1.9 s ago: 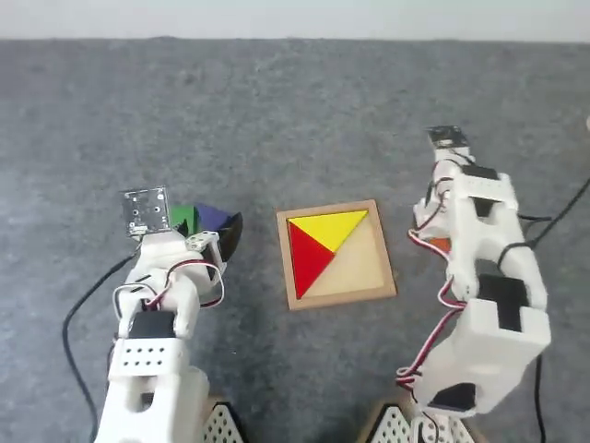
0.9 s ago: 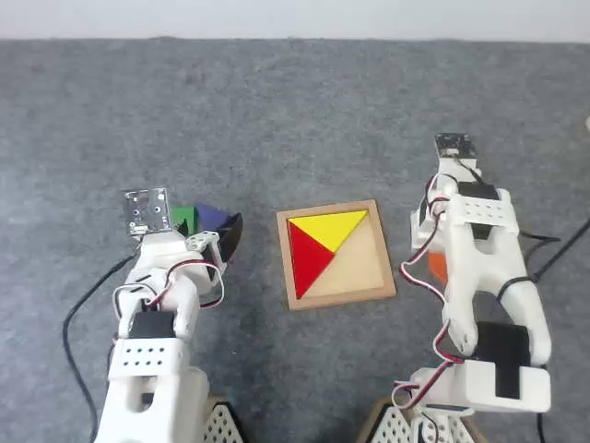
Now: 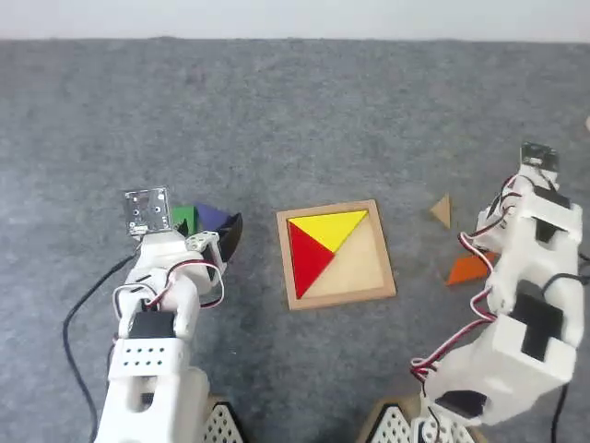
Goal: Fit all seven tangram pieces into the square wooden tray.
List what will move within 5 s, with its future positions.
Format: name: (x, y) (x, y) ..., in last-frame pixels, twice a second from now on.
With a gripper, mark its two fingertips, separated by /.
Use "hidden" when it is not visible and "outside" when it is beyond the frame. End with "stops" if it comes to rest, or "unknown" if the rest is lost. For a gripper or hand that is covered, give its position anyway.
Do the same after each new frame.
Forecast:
orange parallelogram: (473, 268) (472, 269) (469, 271) (465, 269) (455, 267) (448, 266) (445, 266) (445, 267) (388, 252) (362, 245) (356, 244)
left gripper: (185, 220)/(240, 213) (187, 228)/(242, 223) (189, 235)/(243, 231) stops
right gripper: (485, 249)/(507, 258) (486, 254)/(508, 263) (474, 259)/(496, 266) (459, 259)/(482, 264) (445, 251)/(469, 253) (439, 249)/(463, 251) (439, 256)/(463, 258) (433, 258)/(460, 263) (376, 245)/(401, 244) (349, 240)/(374, 236) (343, 240)/(368, 236)

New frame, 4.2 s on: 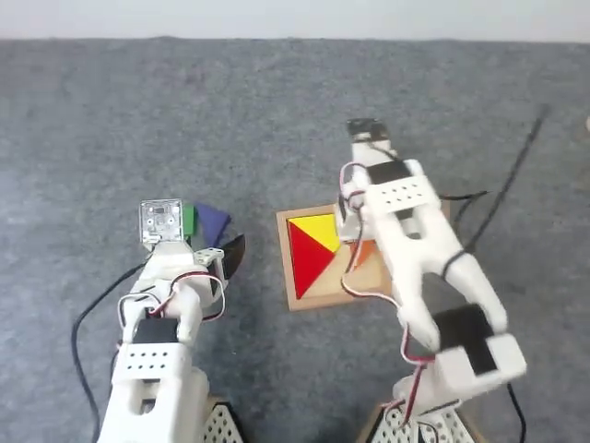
orange parallelogram: (365, 246) (359, 245) (353, 244) (352, 235) (354, 236) (356, 235) stops
right gripper: (353, 240)/(377, 236) (347, 240)/(371, 236) (341, 240)/(365, 236) (338, 231)/(363, 227) (340, 229)/(365, 224) (348, 225)/(373, 219) (358, 220)/(383, 213) (414, 211)/(439, 206) (429, 210)/(455, 207) stops

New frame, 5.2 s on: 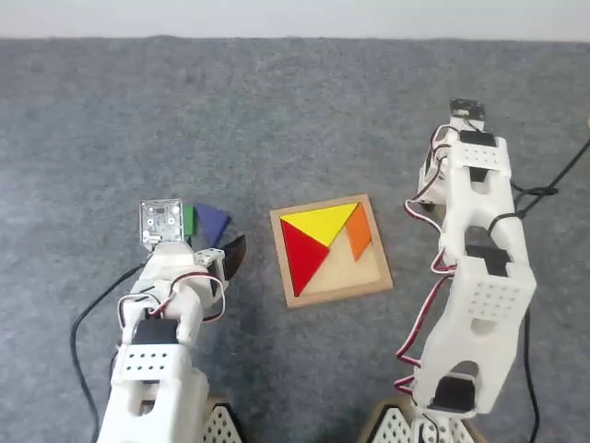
small tan triangle: (442, 211) (398, 221) (353, 232) (346, 238) (343, 242) stops
left gripper: (190, 237)/(245, 234) (190, 237)/(245, 234) (190, 237)/(245, 234) (190, 237)/(245, 234) (190, 237)/(245, 234) (190, 237)/(245, 234) (188, 238)/(243, 235) (187, 238)/(242, 235) (179, 233)/(231, 231) (160, 219)/(206, 219) (153, 215)/(194, 217)
right gripper: (431, 208)/(452, 211) (385, 220)/(407, 221) (340, 233)/(362, 230) (331, 236)/(355, 235) (327, 235)/(355, 238) (333, 234)/(362, 235) (364, 217)/(392, 216) (395, 199)/(422, 197) (415, 204)/(440, 200) (418, 240)/(441, 237) (417, 262)/(438, 259)

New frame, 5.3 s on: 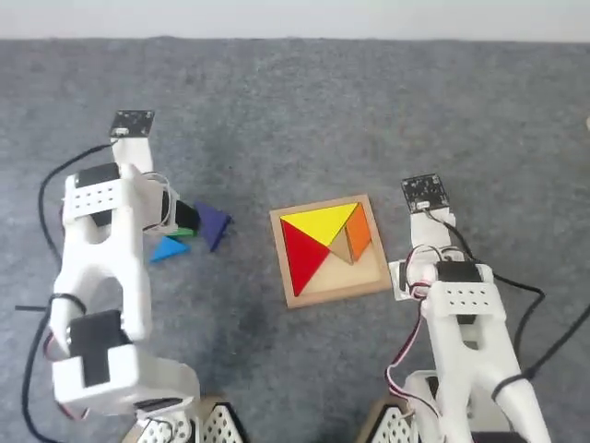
green square: (181, 221) (179, 222) (176, 214) (171, 217) (178, 215) (176, 221) (176, 224) (189, 235) (204, 249) (220, 262) (222, 262)
left gripper: (159, 221)/(198, 225) (166, 225)/(210, 232) (160, 207)/(186, 210) (157, 220)/(196, 227) (162, 216)/(204, 221) (160, 214)/(182, 230) (161, 216)/(201, 226) (174, 227)/(217, 238) (189, 239)/(232, 254) (205, 252)/(247, 270) (207, 256)/(244, 276)

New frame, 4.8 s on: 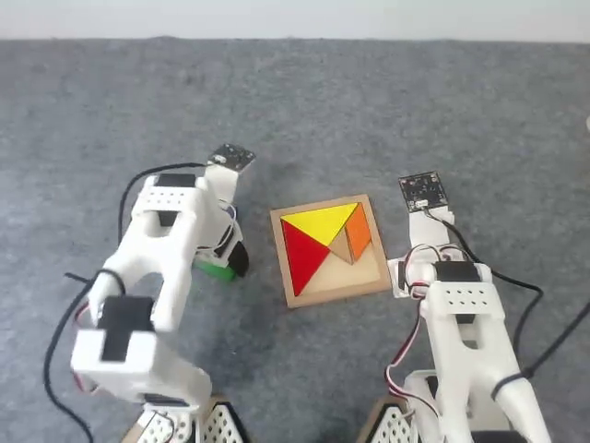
green square: (218, 261) (227, 264) (259, 263) (297, 267) (329, 270) stops
left gripper: (203, 255)/(242, 274) (213, 258)/(245, 280) (245, 257)/(274, 279) (285, 261)/(314, 285) (317, 264)/(348, 291) (319, 258)/(355, 284) (324, 244)/(350, 263) (216, 205)/(253, 214) (160, 244)/(191, 270) (163, 254)/(180, 284) (162, 250)/(175, 280)
right gripper: (410, 261)/(431, 258) (410, 261)/(431, 258) (435, 258)/(456, 258) (468, 269)/(489, 272) (494, 277)/(515, 282) (493, 277)/(514, 282) (490, 275)/(511, 280) (490, 275)/(511, 280) (479, 277)/(501, 281) stops

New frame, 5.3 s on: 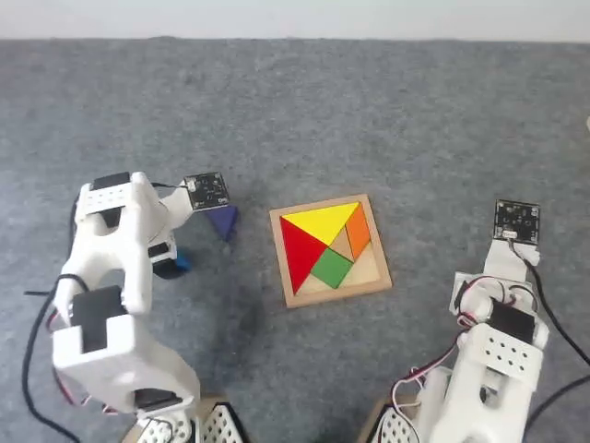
small light blue triangle: (173, 261) (173, 261) (173, 261) (172, 261) (173, 261) (173, 258) (174, 256) (175, 256) (173, 253) (172, 246) (172, 241)
left gripper: (161, 248)/(172, 278) (167, 246)/(181, 276) (168, 249)/(180, 277) (163, 250)/(171, 280) (164, 250)/(172, 278) (167, 248)/(174, 270) (169, 246)/(178, 267) (168, 244)/(180, 271) (167, 241)/(176, 266) (171, 232)/(177, 248) (176, 219)/(183, 232)

